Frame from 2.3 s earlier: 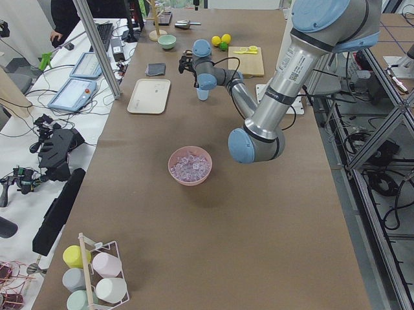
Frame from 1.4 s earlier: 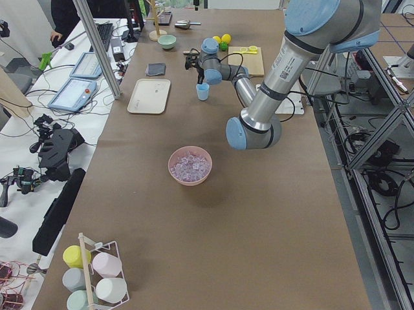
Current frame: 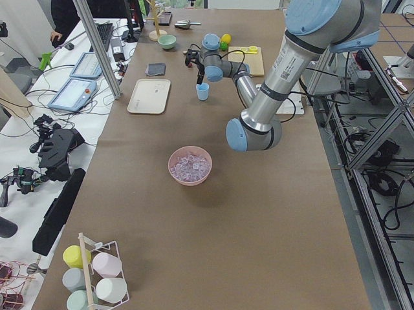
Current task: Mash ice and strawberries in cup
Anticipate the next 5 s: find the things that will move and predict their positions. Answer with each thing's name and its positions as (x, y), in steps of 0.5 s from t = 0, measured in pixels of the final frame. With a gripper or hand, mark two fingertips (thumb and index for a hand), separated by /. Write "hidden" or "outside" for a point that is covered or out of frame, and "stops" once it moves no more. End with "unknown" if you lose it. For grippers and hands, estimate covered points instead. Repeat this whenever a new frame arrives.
robot's left gripper: (198, 84)/(201, 71) (176, 97)/(179, 83) (147, 128)/(152, 113) (143, 160)/(150, 143) (143, 163)/(150, 145) (141, 161)/(148, 143) (140, 161)/(147, 143) (140, 161)/(147, 143) (140, 162)/(147, 144) stops
robot's right gripper: (192, 7)/(189, 2) (188, 7)/(185, 1) (187, 23)/(185, 18) (188, 55)/(186, 48) (189, 67)/(187, 59) (190, 67)/(188, 60) (190, 67)/(188, 61) (188, 66)/(187, 63) (180, 64)/(179, 62) (185, 75)/(184, 73) (196, 84)/(195, 82)

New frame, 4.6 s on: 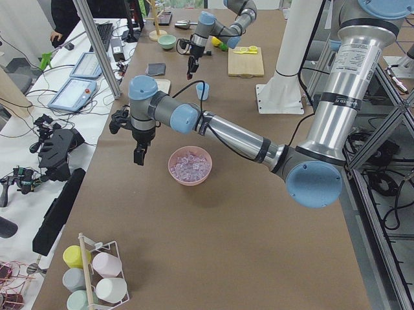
bystander's hand: (59, 36)/(59, 41) (59, 36)/(59, 41) (59, 36)/(59, 41) (59, 36)/(59, 41) (59, 36)/(59, 41) (59, 36)/(59, 41) (59, 36)/(59, 41) (59, 36)/(59, 41) (60, 33)/(60, 38) (61, 29)/(62, 34) (61, 27)/(63, 31)
robot's left gripper: (141, 164)/(147, 147) (141, 165)/(147, 147) (141, 166)/(148, 148) (142, 166)/(148, 148) (142, 167)/(149, 149) (142, 167)/(149, 149) (142, 168)/(148, 150) (141, 167)/(147, 149) (140, 167)/(147, 149) (139, 172)/(147, 154) (135, 172)/(144, 155)
robot's right gripper: (189, 78)/(188, 76) (197, 85)/(196, 83) (201, 86)/(200, 83) (206, 83)/(204, 81) (206, 83)/(204, 81) (205, 83)/(203, 81) (204, 83)/(202, 79) (200, 77)/(197, 71) (188, 57)/(187, 52) (186, 44)/(186, 37) (190, 41)/(190, 34)

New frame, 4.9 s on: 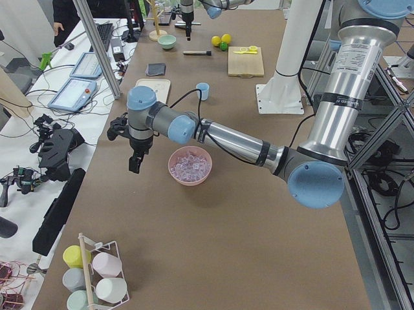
bystander's hand: (61, 26)/(63, 30) (61, 30)/(62, 35) (61, 35)/(61, 40) (61, 39)/(59, 45) (60, 39)/(59, 45) (60, 39)/(58, 44) (61, 38)/(60, 44) (63, 37)/(62, 43) stops
robot's left gripper: (136, 172)/(145, 155) (130, 172)/(141, 156) (128, 172)/(140, 156) (126, 170)/(138, 154) (121, 166)/(133, 151) (118, 164)/(130, 149) (117, 163)/(129, 148) (116, 163)/(129, 147) (116, 162)/(129, 147) (115, 160)/(128, 145) (114, 159)/(127, 144)
robot's right gripper: (189, 42)/(190, 34) (193, 43)/(194, 35) (189, 50)/(191, 43) (190, 53)/(191, 46) (189, 56)/(190, 49) (188, 56)/(189, 49) (189, 56)/(189, 51) (189, 56)/(189, 52) (190, 56)/(190, 52) (190, 56)/(190, 53) (185, 52)/(186, 50)

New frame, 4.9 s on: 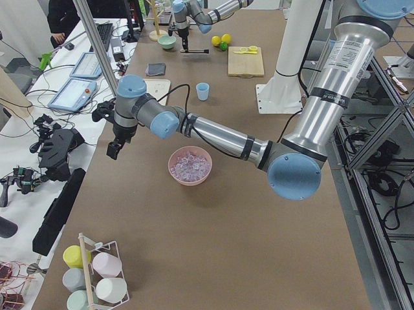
steel muddler with black tip: (195, 51) (190, 38) (188, 27) (190, 31) (191, 37) (193, 45) (197, 51) (201, 56) (201, 59) (198, 63) (196, 66)
robot's left gripper: (114, 159)/(127, 144) (114, 161)/(127, 145) (114, 160)/(127, 145) (113, 165)/(125, 149) (111, 192)/(118, 172) (114, 219)/(118, 196) (117, 230)/(119, 206) (120, 237)/(121, 213) (126, 244)/(126, 220) (128, 247)/(128, 222) (131, 249)/(131, 224)
robot's right gripper: (187, 54)/(187, 52) (180, 39)/(180, 37) (179, 27)/(179, 25) (182, 25)/(180, 24) (186, 42)/(183, 41) (190, 44)/(187, 43) (192, 47)/(189, 47) (199, 52)/(196, 52) (197, 51)/(194, 51) (194, 55)/(190, 54) (192, 58)/(188, 57)

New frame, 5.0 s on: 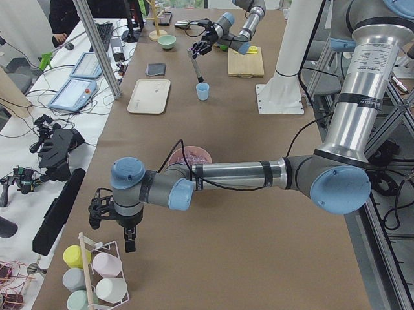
steel muddler with black tip: (195, 66) (197, 71) (199, 74) (200, 77) (199, 76) (197, 72) (196, 69) (196, 70) (198, 74) stops
robot's right gripper: (192, 59)/(188, 58) (193, 63)/(190, 62) (196, 67)/(192, 66) (197, 70)/(193, 69) (196, 70)/(193, 69) (195, 66)/(192, 65) (192, 61)/(189, 60) (194, 65)/(191, 64) stops

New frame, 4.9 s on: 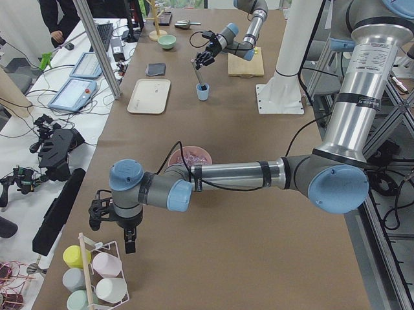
steel muddler with black tip: (199, 76) (196, 69) (193, 62) (190, 54) (185, 48) (186, 48) (188, 47) (190, 47) (194, 47) (198, 47) (200, 47)
robot's left gripper: (131, 250)/(131, 226) (130, 250)/(131, 225) (129, 249)/(130, 224) (126, 246)/(128, 222) (123, 243)/(126, 218) (121, 240)/(124, 216) (119, 239)/(122, 215) (116, 236)/(120, 212) (113, 234)/(118, 210) (111, 230)/(116, 207) (109, 228)/(115, 205)
robot's right gripper: (195, 69)/(192, 68) (191, 63)/(188, 62) (190, 54)/(187, 53) (187, 46)/(184, 44) (178, 42)/(176, 41) (176, 46)/(175, 44) (177, 45)/(176, 44) (181, 46)/(181, 45) (187, 47)/(188, 45) (191, 49)/(191, 47) (193, 51)/(193, 49)

